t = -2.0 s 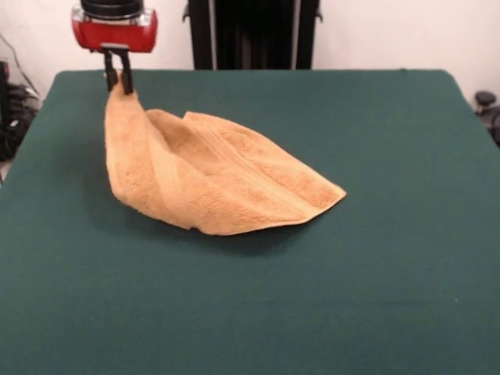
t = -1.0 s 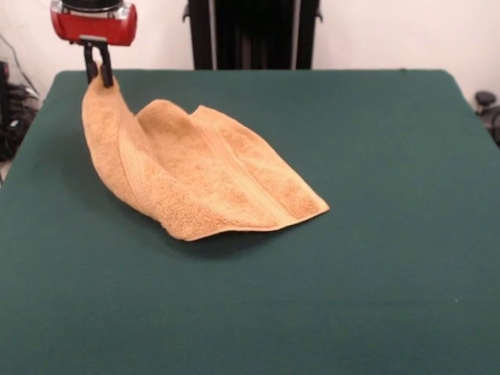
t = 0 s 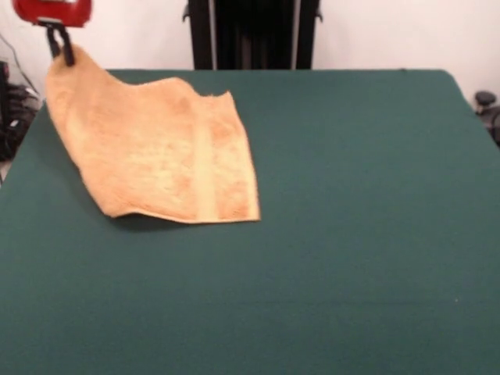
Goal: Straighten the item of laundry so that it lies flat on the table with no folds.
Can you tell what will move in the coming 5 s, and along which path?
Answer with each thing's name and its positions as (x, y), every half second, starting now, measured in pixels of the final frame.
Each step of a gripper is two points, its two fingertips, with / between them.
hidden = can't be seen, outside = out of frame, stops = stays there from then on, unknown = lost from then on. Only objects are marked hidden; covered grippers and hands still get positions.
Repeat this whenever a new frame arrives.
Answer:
orange towel: (155, 146) (124, 136) (116, 135) (116, 135) (116, 135) (116, 135) (116, 135) (116, 135) (116, 135) (111, 130) (115, 135)
gripper: (75, 70)/(75, 70) (41, 58)/(41, 58) (62, 68)/(36, 67) (72, 66)/(42, 65) (112, 117)/(82, 115) (215, 224)/(187, 226) (210, 225)/(181, 225) (210, 225)/(181, 228) (204, 221)/(174, 224) (142, 166)/(112, 164) (98, 135)/(66, 131)

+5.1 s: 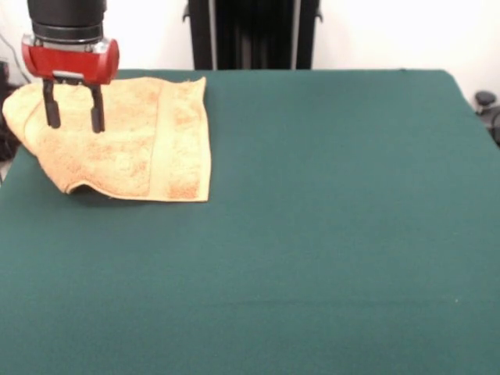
gripper: (97, 135)/(66, 130) (105, 137)/(73, 133) (96, 141)/(62, 138) (97, 144)/(64, 141) (103, 147)/(70, 145) (131, 158)/(99, 159) (177, 166)/(145, 167) (215, 174)/(186, 177) (223, 182)/(196, 184) (223, 183)/(195, 185) (208, 185)/(207, 185)

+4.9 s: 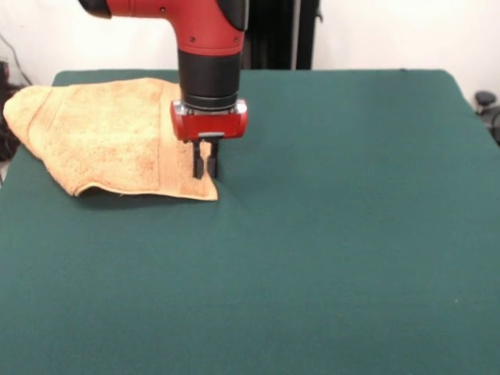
orange towel: (117, 136) (117, 136) (117, 135) (118, 135) (118, 134) (119, 134) (121, 134) (125, 134) (138, 135) (154, 139) (170, 141)
gripper: (208, 185)/(207, 185) (208, 185)/(207, 185) (209, 185)/(208, 185) (210, 185)/(209, 184) (211, 184)/(210, 184) (212, 184)/(211, 184) (213, 183)/(212, 183) (215, 181)/(214, 181) (234, 183)/(233, 182) (254, 184)/(253, 184) (271, 185)/(270, 185)

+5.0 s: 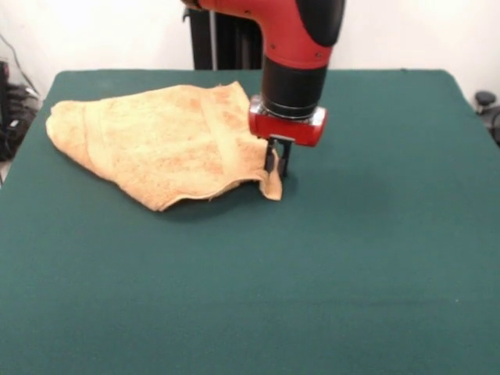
orange towel: (170, 141) (191, 142) (195, 141) (199, 140) (204, 139) (205, 138) (202, 140) (198, 140) (195, 140) (194, 141) (191, 131)
gripper: (276, 184)/(275, 184) (305, 171)/(304, 171) (310, 155)/(309, 155) (314, 144)/(313, 144) (318, 134)/(318, 134) (320, 119)/(319, 119) (312, 104)/(311, 104) (293, 90)/(292, 90) (277, 81)/(276, 81) (272, 81)/(271, 81) (242, 68)/(241, 68)

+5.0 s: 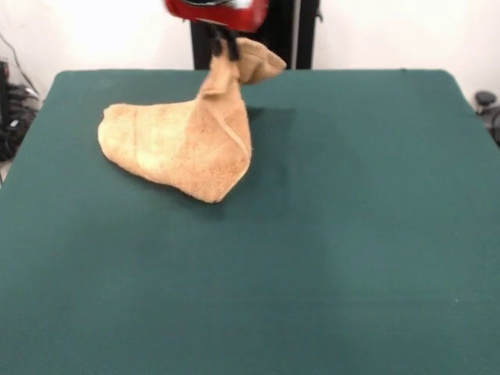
orange towel: (191, 131) (170, 113) (148, 109) (136, 113) (141, 115) (165, 127) (229, 147) (265, 161) (271, 165) (277, 166) (268, 159)
gripper: (242, 68)/(241, 68) (151, 37)/(150, 36) (86, 47)/(85, 47) (77, 48)/(76, 48) (89, 45)/(88, 45) (149, 47)/(148, 47) (266, 49)/(265, 49) (347, 74)/(346, 74) (355, 80)/(354, 79) (357, 82)/(356, 81) (329, 67)/(328, 67)

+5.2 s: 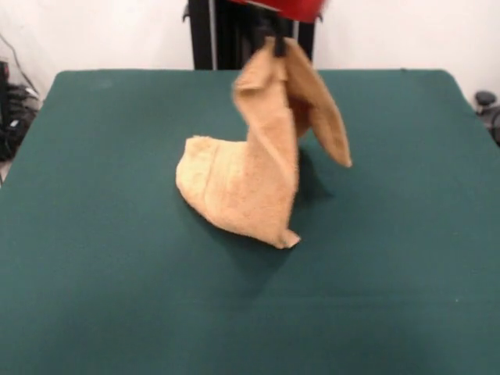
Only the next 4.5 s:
orange towel: (259, 155) (191, 139) (126, 134) (101, 134) (97, 150) (96, 164) (96, 157) (89, 132) (83, 102) (87, 93)
gripper: (267, 57)/(266, 57) (146, 42)/(145, 42) (72, 34)/(71, 33) (45, 30)/(44, 30) (44, 61)/(43, 61) (49, 86)/(48, 86) (61, 74)/(60, 74) (55, 40)/(55, 40) (47, 8)/(46, 8) (60, 3)/(60, 3)

